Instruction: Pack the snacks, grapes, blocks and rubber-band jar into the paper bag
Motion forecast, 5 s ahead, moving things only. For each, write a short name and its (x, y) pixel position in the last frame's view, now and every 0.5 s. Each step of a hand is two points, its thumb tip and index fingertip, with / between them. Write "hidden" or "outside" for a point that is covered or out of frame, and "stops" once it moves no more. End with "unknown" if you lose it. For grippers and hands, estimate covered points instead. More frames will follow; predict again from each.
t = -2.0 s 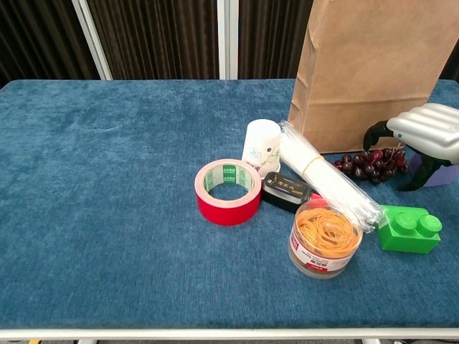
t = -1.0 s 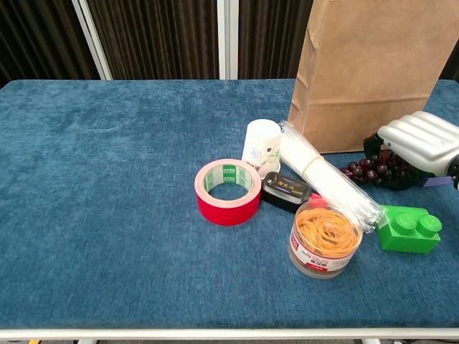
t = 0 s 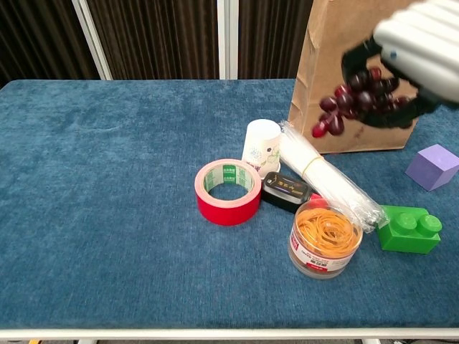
right robot hand: (364, 120)/(347, 80) outside outside outside outside outside outside outside outside outside (458, 168)/(441, 135)

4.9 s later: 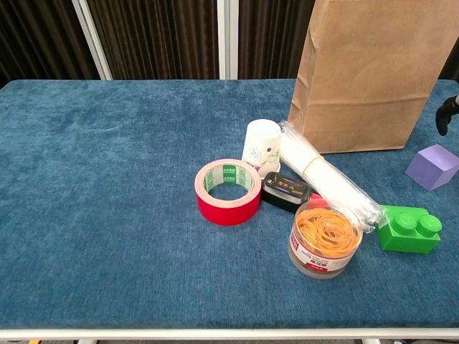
purple cube: (433, 167) (433, 167) (430, 162) (423, 162) (422, 158) (421, 160) (425, 159) (430, 155) (412, 147) hidden hidden
right robot hand: (458, 166)/(443, 133) (458, 179)/(429, 145) (457, 174)/(426, 141) (454, 176)/(422, 142) (443, 175)/(402, 129) (444, 183)/(404, 140) (441, 178)/(412, 143) (442, 173)/(417, 140) (427, 166)/(400, 128) outside outside

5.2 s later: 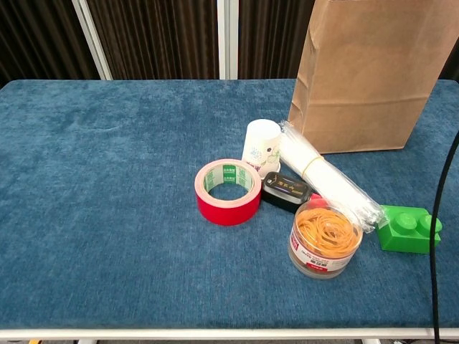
right robot hand: outside outside outside outside outside outside (441, 140)/(399, 91) (458, 208)/(418, 154) (446, 237)/(404, 182) (430, 249)/(391, 194) (419, 256)/(385, 202)

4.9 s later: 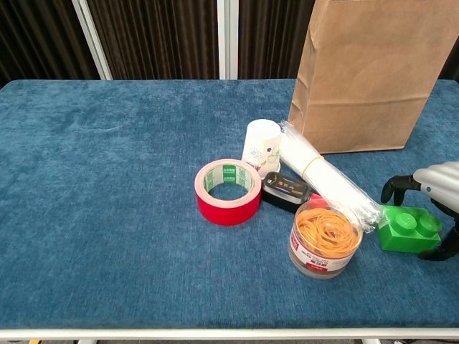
green toy brick: (408, 229) (410, 231) (405, 175) (365, 49) hidden hidden hidden hidden hidden hidden hidden
right robot hand: (420, 256)/(384, 201) (415, 255)/(387, 205) (408, 201)/(383, 147) (364, 80)/(344, 14) outside outside outside outside outside (369, 103)/(310, 52) (405, 167)/(336, 124)

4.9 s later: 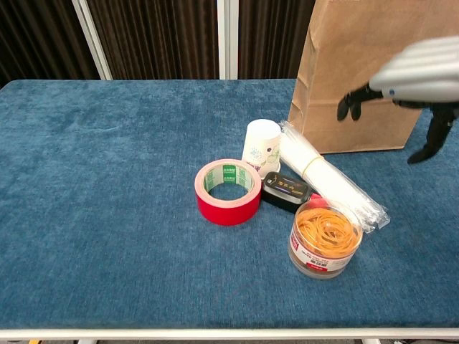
clear jar of rubber bands: (325, 239) (325, 239) (325, 239) (325, 240) (321, 236) (288, 182) (252, 26) hidden hidden hidden hidden
right robot hand: (410, 161)/(340, 119) (389, 190)/(321, 145) (368, 230)/(290, 185) (364, 249)/(290, 207) (355, 252)/(286, 210) (321, 197)/(255, 153) (281, 41)/(223, 19) outside outside outside outside

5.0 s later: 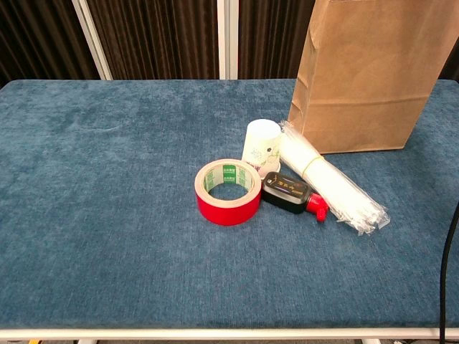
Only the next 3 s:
robot's right hand: outside outside outside (287, 10) (436, 112) outside outside

